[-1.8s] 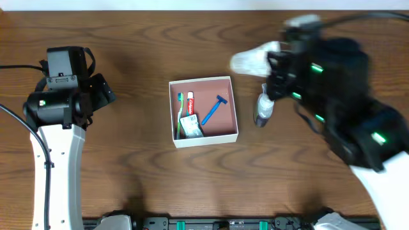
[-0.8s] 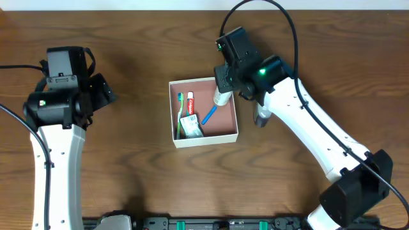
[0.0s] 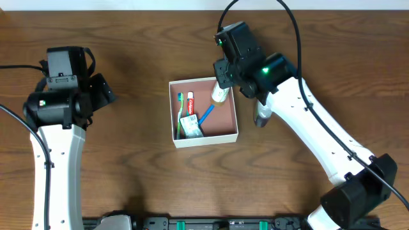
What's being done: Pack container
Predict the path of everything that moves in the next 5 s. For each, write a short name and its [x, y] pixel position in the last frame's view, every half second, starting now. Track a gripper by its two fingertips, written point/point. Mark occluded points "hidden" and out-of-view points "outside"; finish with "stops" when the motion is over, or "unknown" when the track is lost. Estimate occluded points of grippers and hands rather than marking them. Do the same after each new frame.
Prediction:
white tube with gold cap: [224, 84] [224, 84] [224, 83] [224, 82] [223, 92] [221, 100] [220, 92] [219, 91] [220, 94] [224, 101] [225, 99]
robot's right gripper: [222, 68]/[231, 65] [220, 67]/[243, 61] [223, 63]/[241, 61] [230, 62]/[230, 62] [224, 77]/[224, 77] [218, 83]/[218, 83] [220, 69]/[220, 69] [215, 71]/[219, 70] [222, 74]/[222, 74] [232, 87]/[232, 87] [227, 77]/[227, 77]

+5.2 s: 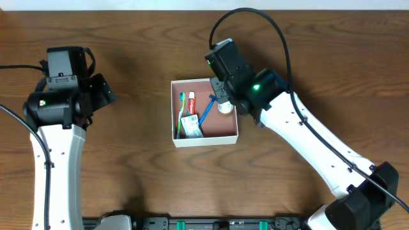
white tube with gold cap: [224, 95] [224, 101] [223, 99] [222, 101] [220, 103] [219, 103] [219, 103] [219, 103] [218, 104] stops
robot's right gripper: [228, 78]/[228, 78] [228, 82]/[229, 82] [222, 80]/[229, 78] [217, 76]/[234, 71] [221, 68]/[245, 59] [215, 78]/[237, 65] [219, 75]/[239, 63] [214, 79]/[228, 70] [213, 80]/[226, 72] [212, 80]/[225, 72] [217, 74]/[217, 73]

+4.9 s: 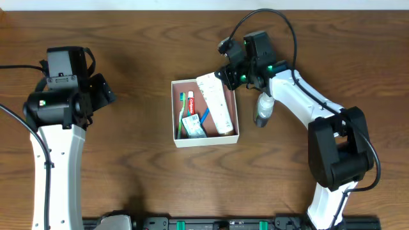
white tube with gold cap: [215, 104] [215, 110] [214, 116] stops
clear pump bottle: [264, 107] [264, 107] [264, 107] [264, 107] [264, 107] [264, 107] [264, 107] [264, 106] [264, 106] [259, 98] [237, 100]
robot's right gripper: [216, 75]/[218, 73] [214, 74]/[214, 74] [202, 86]/[202, 86] [212, 75]/[221, 68] [256, 83]/[282, 82] [259, 93]/[286, 95] [257, 102]/[278, 104] [259, 101]/[277, 103] [261, 100]/[273, 102] [258, 93]/[271, 94] [234, 93]/[247, 91]

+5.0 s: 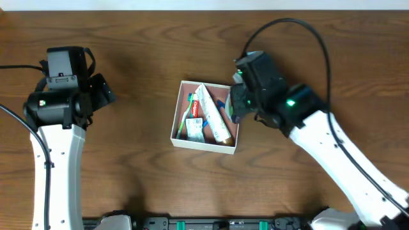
robot's right gripper: [234, 93]/[247, 91] [226, 96]/[237, 95] [219, 95]/[244, 91] [229, 77]/[260, 73] [246, 65]/[283, 63] [259, 70]/[297, 68] [313, 65]/[356, 68] [308, 123]/[344, 128] [298, 146]/[331, 148] [295, 151]/[327, 153] [294, 154]/[326, 155]

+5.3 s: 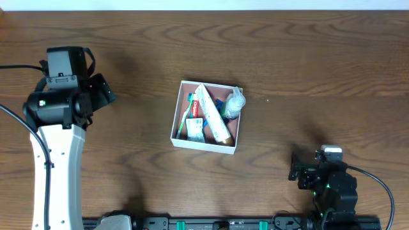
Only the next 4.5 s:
robot's left gripper: [63, 106]/[99, 90] [61, 120]/[96, 100] [89, 153]/[119, 137] [96, 166]/[126, 152] [100, 170]/[128, 157] stops

